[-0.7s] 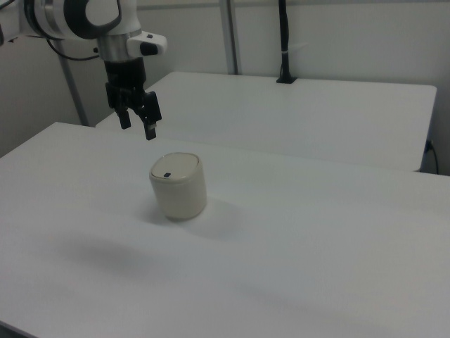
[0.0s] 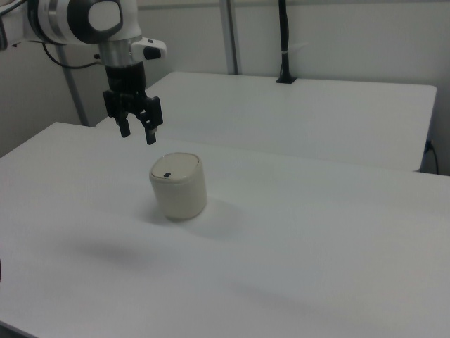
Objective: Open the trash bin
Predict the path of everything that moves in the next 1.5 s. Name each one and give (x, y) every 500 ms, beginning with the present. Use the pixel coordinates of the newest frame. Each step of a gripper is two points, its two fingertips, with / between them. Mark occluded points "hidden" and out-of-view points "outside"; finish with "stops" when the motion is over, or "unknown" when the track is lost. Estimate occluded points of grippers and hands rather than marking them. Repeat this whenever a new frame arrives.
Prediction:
gripper: (153, 143)/(128, 137) (156, 156)/(156, 156) (174, 172)/(173, 171) (175, 175)/(175, 175)

